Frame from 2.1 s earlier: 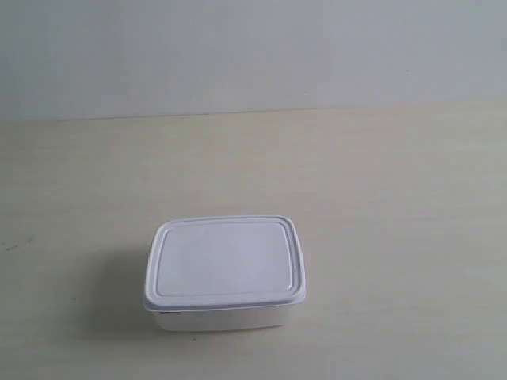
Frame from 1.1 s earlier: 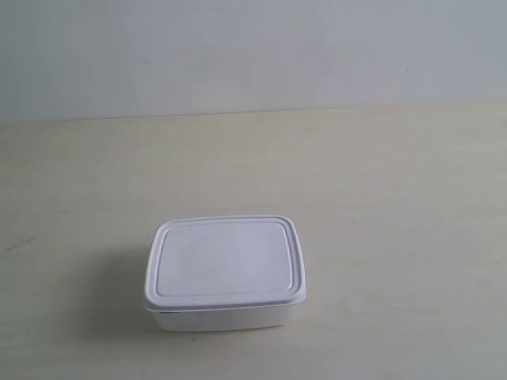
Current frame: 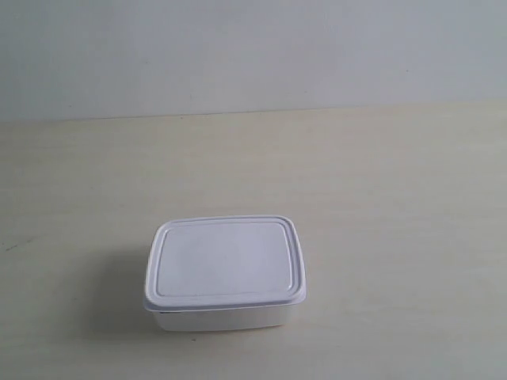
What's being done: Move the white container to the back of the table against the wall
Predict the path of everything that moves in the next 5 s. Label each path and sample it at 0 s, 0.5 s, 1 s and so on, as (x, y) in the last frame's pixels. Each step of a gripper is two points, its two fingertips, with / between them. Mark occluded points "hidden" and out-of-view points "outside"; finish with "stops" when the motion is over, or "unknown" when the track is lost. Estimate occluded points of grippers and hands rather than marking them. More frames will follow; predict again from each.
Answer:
white lidded container: (225, 272) (225, 272) (225, 272) (225, 272) (225, 272) (225, 272) (225, 272) (225, 272) (226, 271) (227, 269) (226, 261)
robot's left gripper: outside outside outside outside (10, 174)/(11, 174) (121, 248)/(122, 249) (152, 314)/(152, 314) (150, 342)/(150, 342) (158, 337)/(158, 337) (172, 338)/(172, 338) (186, 314)/(187, 314)
robot's right gripper: outside outside outside outside (412, 69)/(412, 69) (302, 206)/(302, 206) (293, 313)/(294, 313) (296, 328)/(297, 327) (290, 318)/(291, 318) (288, 316)/(289, 316) (286, 311)/(287, 311)

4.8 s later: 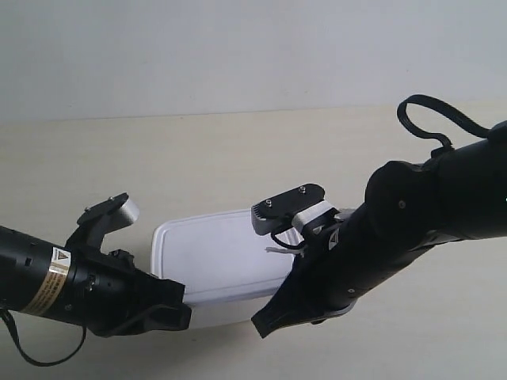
white lidded container: (227, 268) (227, 253) (229, 240) (231, 228) (232, 217) (234, 207) (238, 193) (240, 177) (241, 164) (242, 154) (243, 146)
robot's left gripper: (191, 322)/(191, 322) (191, 298)/(191, 298) (198, 284)/(199, 284) (194, 265)/(194, 265) (198, 247)/(198, 247) (204, 237)/(204, 237) (210, 224)/(210, 224) (212, 206)/(212, 206) (208, 191)/(208, 191) (211, 180)/(212, 180) (210, 169)/(210, 169)
robot's right gripper: (287, 314)/(288, 314) (283, 304)/(284, 304) (277, 285)/(277, 285) (260, 272)/(261, 271) (256, 258)/(257, 258) (262, 250)/(262, 249) (286, 231)/(286, 231) (282, 213)/(282, 212) (280, 196)/(280, 195) (284, 190)/(284, 190) (282, 175)/(282, 175)

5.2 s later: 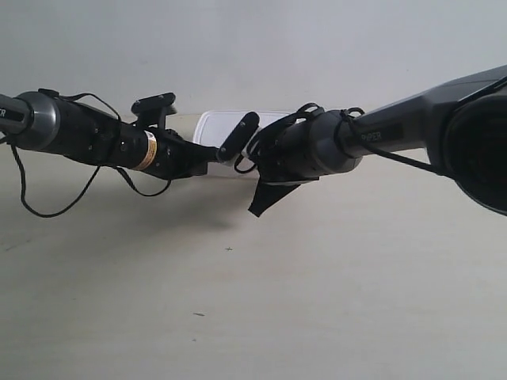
white lidded container: (244, 145) (245, 142) (247, 139) (248, 133) (247, 128) (248, 125) (249, 122) stops
robot's left gripper: (211, 170)/(211, 170) (213, 167)/(213, 167) (216, 162)/(216, 162) (217, 161)/(217, 161) (214, 151)/(214, 151) (219, 149)/(219, 149) (210, 145)/(211, 145) (211, 140)/(211, 141) (215, 150)/(215, 150) (221, 155)/(221, 155) (222, 143)/(222, 143)
robot's right gripper: (282, 175)/(282, 174) (279, 170)/(279, 170) (276, 168)/(276, 168) (275, 167)/(275, 166) (272, 156)/(273, 155) (273, 153)/(274, 153) (273, 149)/(273, 149) (270, 145)/(270, 145) stops

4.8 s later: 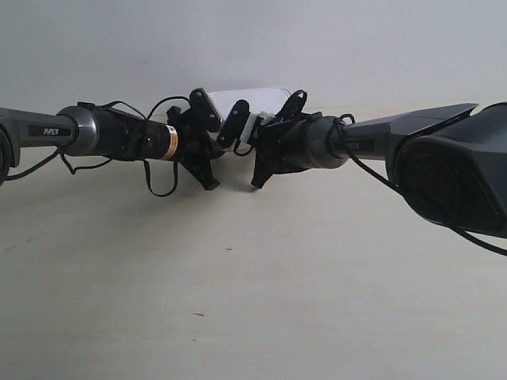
robot's left gripper: (224, 153)/(224, 153) (222, 132)/(222, 132) (223, 139)/(223, 140) (223, 139)/(223, 139) (223, 139)/(223, 139) (223, 139)/(223, 139) (222, 138)/(222, 138) (219, 143)/(219, 143) (221, 142)/(222, 142) (220, 134)/(220, 134) (221, 142)/(221, 142)
robot's right gripper: (270, 143)/(270, 142) (270, 142)/(270, 142) (273, 141)/(274, 141) (271, 139)/(271, 138) (272, 137)/(272, 137) (269, 136)/(269, 135) (268, 137)/(269, 136) (285, 141)/(286, 140) (286, 132)/(286, 131) (294, 122)/(295, 120) (301, 120)/(302, 119)

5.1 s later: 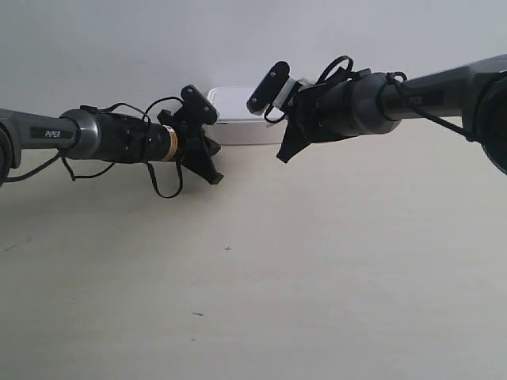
robot's left gripper: (219, 149)/(219, 149) (200, 135)/(201, 136) (174, 127)/(175, 127) (85, 156)/(86, 156) (1, 207)/(2, 208) (4, 273)/(5, 273) (17, 303)/(18, 304) (46, 330)/(46, 331) (40, 329)/(40, 329) outside outside
robot's right gripper: (306, 119)/(306, 118) (332, 113)/(333, 112) (396, 103)/(398, 103) (472, 9)/(474, 9) outside outside outside outside outside outside outside

